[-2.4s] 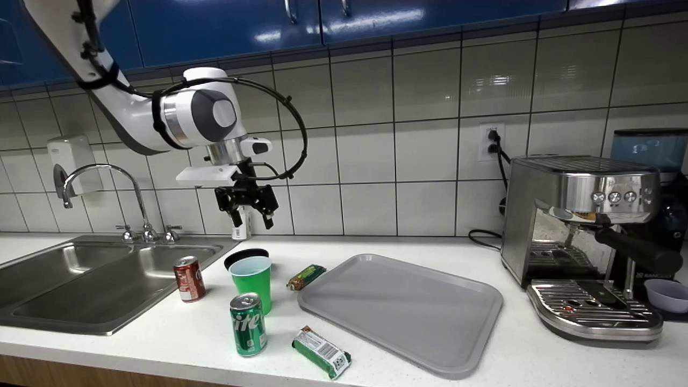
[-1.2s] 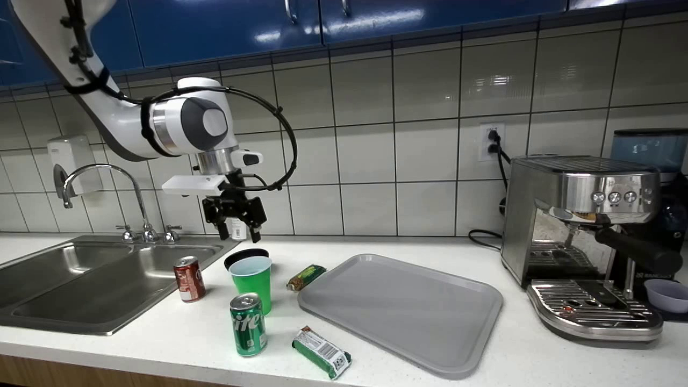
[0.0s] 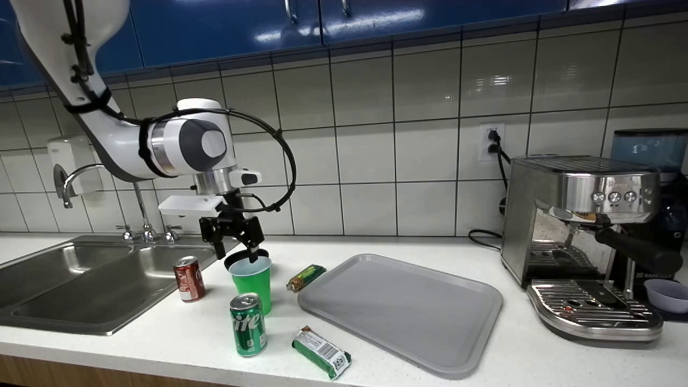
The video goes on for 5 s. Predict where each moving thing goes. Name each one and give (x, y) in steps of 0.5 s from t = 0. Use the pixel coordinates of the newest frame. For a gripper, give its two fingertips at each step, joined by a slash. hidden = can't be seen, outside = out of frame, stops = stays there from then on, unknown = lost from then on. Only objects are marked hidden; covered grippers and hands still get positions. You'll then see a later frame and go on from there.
green plastic cup: (253, 286) (253, 286) (253, 286) (252, 285) (252, 277) (263, 263) (285, 252) (312, 247) (339, 248) (366, 250) (393, 252)
gripper: (254, 260)/(223, 258) (252, 266)/(221, 264) (244, 270)/(229, 270) (238, 270)/(237, 270) (240, 261)/(238, 261) (249, 247)/(247, 247) (273, 237)/(271, 237) (299, 232)/(297, 232) (324, 230)/(322, 230) (352, 233)/(350, 233) (379, 235)/(378, 235)

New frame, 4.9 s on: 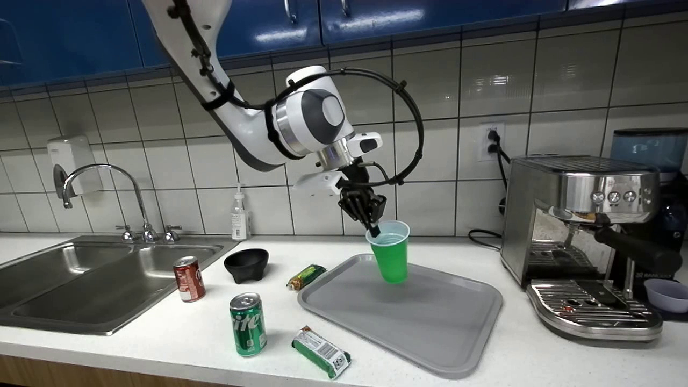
green plastic cup: (390, 252) (411, 255) (419, 264) (423, 270) stops
gripper: (375, 235)/(374, 235) (398, 238)/(397, 238) (407, 248)/(405, 248) (409, 256)/(405, 255) (415, 249)/(395, 245) (398, 228)/(373, 226) (362, 231)/(340, 229) (337, 239)/(316, 237) (325, 249)/(304, 245) (317, 262)/(297, 257) (315, 270)/(296, 264)

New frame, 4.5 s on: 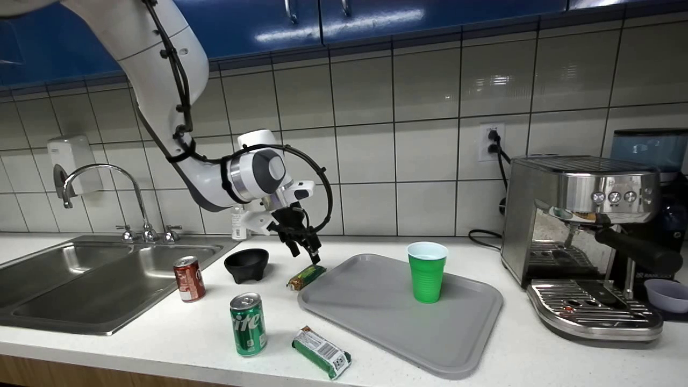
green and yellow granola bar: (306, 277) (306, 277) (306, 277) (306, 277) (306, 277) (308, 273) (316, 262) (332, 259) (349, 258) (353, 263) (356, 269)
gripper: (317, 261)/(297, 256) (315, 270)/(296, 264) (315, 275)/(297, 267) (316, 277)/(299, 269) (313, 278)/(304, 274) (313, 276)/(306, 273) (321, 263)/(314, 260) (340, 259)/(333, 255) (355, 260)/(348, 256) (360, 264)/(353, 260) (362, 271)/(355, 267)

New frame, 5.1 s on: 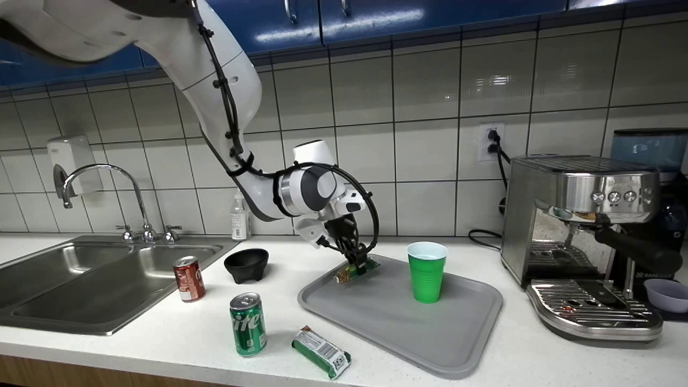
gripper: (363, 273)/(355, 268) (366, 274)/(352, 266) (358, 268)/(340, 257) (339, 265)/(321, 254) (317, 273)/(299, 260) (295, 287)/(277, 272) (279, 299)/(260, 283) (265, 310)/(245, 293) (256, 313)/(236, 296) (252, 315)/(232, 298) (250, 316)/(236, 304)

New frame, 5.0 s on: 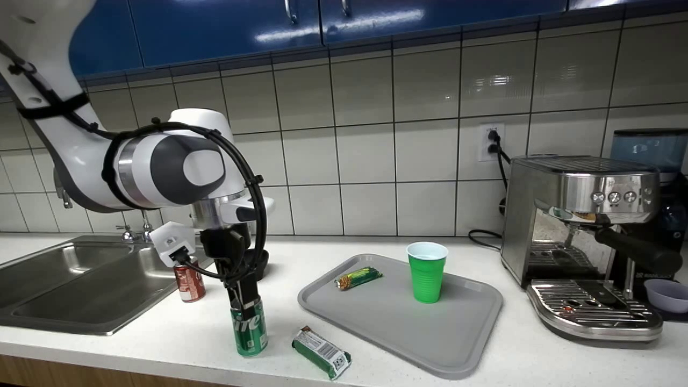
green Sprite can: (248, 325) (249, 321) (255, 306) (271, 291) (287, 280) (304, 276) (320, 277) (324, 280) stops
gripper: (250, 316)/(236, 304) (250, 313)/(237, 301) (255, 299)/(242, 288) (271, 285)/(258, 274) (288, 273)/(275, 263) (306, 269)/(292, 259) (321, 270)/(308, 261) (327, 273)/(313, 264) (330, 272)/(312, 261) (332, 267)/(311, 256) (326, 265)/(305, 253)

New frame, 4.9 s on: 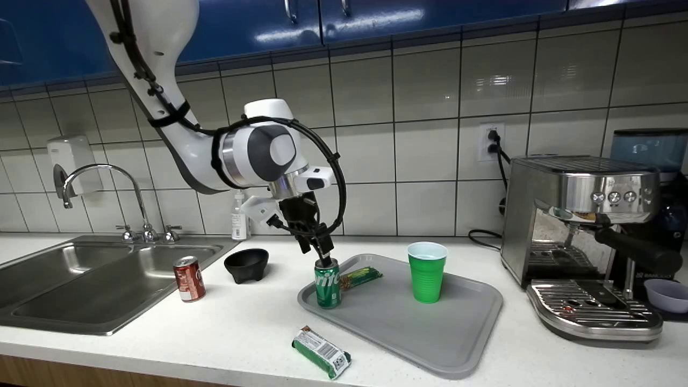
gripper: (328, 264)/(307, 253) (320, 269)/(298, 256) (304, 279)/(284, 264) (296, 295)/(283, 275) (289, 313)/(283, 289) (294, 329)/(291, 302) (306, 342)/(304, 313) (313, 351)/(314, 323) (309, 361)/(312, 332) (314, 364)/(319, 334) (317, 362)/(323, 333)

